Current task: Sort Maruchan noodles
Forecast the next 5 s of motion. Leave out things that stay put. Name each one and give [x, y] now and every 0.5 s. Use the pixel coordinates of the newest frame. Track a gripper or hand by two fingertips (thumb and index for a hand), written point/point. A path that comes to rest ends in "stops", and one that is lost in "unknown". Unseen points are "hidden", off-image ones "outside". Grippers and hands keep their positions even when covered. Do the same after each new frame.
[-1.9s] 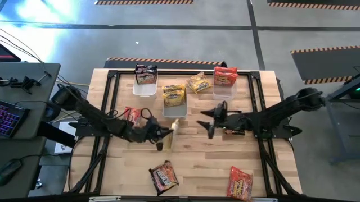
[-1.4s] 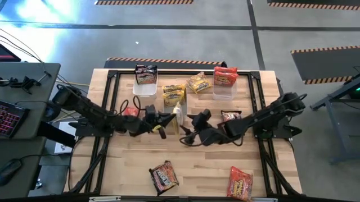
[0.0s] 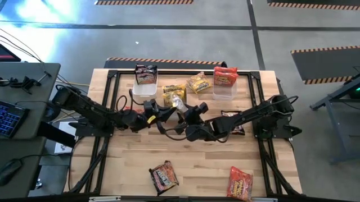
yellow noodle packet: [178, 107] [177, 105] [171, 104] [174, 104] [177, 103] [180, 103] [178, 98] [179, 99] [180, 100] stops
clear plastic container: [175, 106] [175, 106] [175, 106] [177, 106] [180, 106] [182, 106] [181, 100] stops
robot's left gripper: [176, 108]/[176, 108] [176, 110]/[176, 110] [164, 119]/[165, 124] [158, 121]/[159, 126] stops
robot's right gripper: [177, 109]/[184, 104] [180, 108]/[183, 106] [178, 107]/[179, 103] [185, 100]/[185, 97] [188, 102]/[188, 98] [190, 105]/[188, 102] [186, 99]/[184, 94] [183, 93]/[182, 86] [198, 97]/[197, 95] [200, 106]/[200, 106] [192, 115]/[192, 115]

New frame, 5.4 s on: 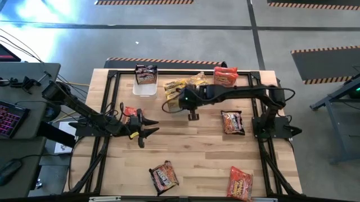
black and orange noodle packet: [233, 123] [233, 123] [233, 123] [233, 123] [233, 123] [233, 123] [233, 123] [225, 125] [211, 135] [206, 138] [203, 139]
hand on the right: outside outside outside outside outside outside [275, 14]/[271, 17] [286, 28]/[280, 31] [301, 46]/[294, 47] outside outside
robot's right gripper: [185, 105]/[185, 105] [187, 107]/[187, 107] [187, 115]/[187, 115] [182, 115]/[182, 115] [186, 117]/[186, 117] [212, 120]/[212, 120] [233, 113]/[235, 112] [223, 120]/[223, 119] [205, 139]/[206, 138] [211, 131]/[215, 127] [206, 130]/[208, 128]

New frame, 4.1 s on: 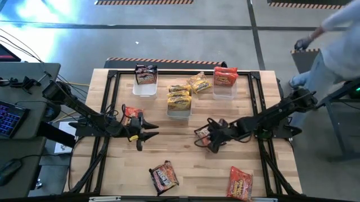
black and orange noodle packet: [208, 137] [205, 138] [203, 139] [201, 140] [200, 140] [200, 141] [197, 143] [193, 145] [191, 146] [190, 146] [187, 148]
robot's left gripper: [159, 128]/[159, 133] [159, 128]/[159, 133] [159, 131]/[159, 136] [169, 144]/[170, 149] [174, 146]/[174, 153] [174, 142]/[175, 147] [175, 139]/[177, 144] [174, 138]/[176, 144] [176, 140]/[178, 145] [177, 140]/[179, 146] [178, 137]/[181, 142]
robot's right gripper: [207, 138]/[208, 136] [209, 130]/[213, 126] [205, 130]/[207, 128] [201, 134]/[201, 134] [206, 138]/[208, 132] [205, 138]/[206, 134] [202, 139]/[203, 135] [193, 143]/[193, 141] [194, 142]/[195, 140] [197, 145]/[200, 137] [195, 143]/[196, 141]

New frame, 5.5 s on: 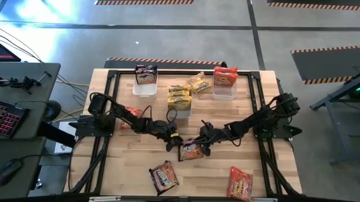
black and orange noodle packet: [191, 149] [191, 155] [188, 155] [185, 155] [187, 153] [186, 152] [184, 151] [180, 150] [178, 149] [177, 148] [175, 147]
robot's left gripper: [182, 141]/[182, 145] [180, 147]/[180, 147] [182, 145]/[182, 145] [180, 144]/[180, 144] [181, 142]/[181, 142] [182, 141]/[182, 141] [182, 140]/[182, 140] [173, 139]/[172, 143] [170, 139]/[169, 148] stops
robot's right gripper: [194, 141]/[194, 140] [194, 143]/[195, 138] [197, 147]/[197, 139] [197, 150]/[198, 141] [200, 153]/[203, 145] [189, 157]/[191, 148] [187, 153]/[188, 149] [183, 152]/[183, 149] [174, 151]/[173, 147] stops

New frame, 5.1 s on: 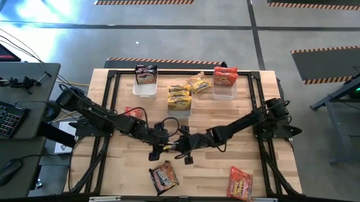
black and orange noodle packet: [175, 147] [172, 144] [160, 131] [148, 98] [147, 79] stops
robot's left gripper: [169, 142]/[168, 151] [167, 145]/[167, 148] [155, 128]/[155, 131] [146, 92]/[146, 96] [144, 78]/[144, 81] [145, 76]/[145, 78] stops
robot's right gripper: [172, 149]/[171, 145] [171, 146]/[171, 141] [172, 147]/[172, 139] [174, 143]/[174, 143] stops

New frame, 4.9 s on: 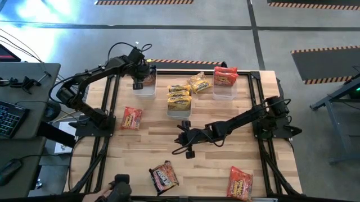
robot's left gripper: [143, 74]/[143, 78] [146, 75]/[146, 79] [147, 75]/[147, 78] [145, 73]/[145, 76] [151, 75]/[151, 76] [154, 88]/[154, 88] [159, 111]/[159, 111] [158, 119]/[158, 119] [157, 126]/[157, 126] stops
robot's right gripper: [175, 141]/[175, 141] [175, 139]/[175, 139] [177, 137]/[177, 137] [176, 137]/[176, 137] [177, 136]/[177, 136] [180, 134]/[180, 134] [186, 140]/[186, 140] [221, 161]/[222, 160] [233, 174]/[235, 166] [231, 174]/[232, 169] [222, 167]/[222, 167]

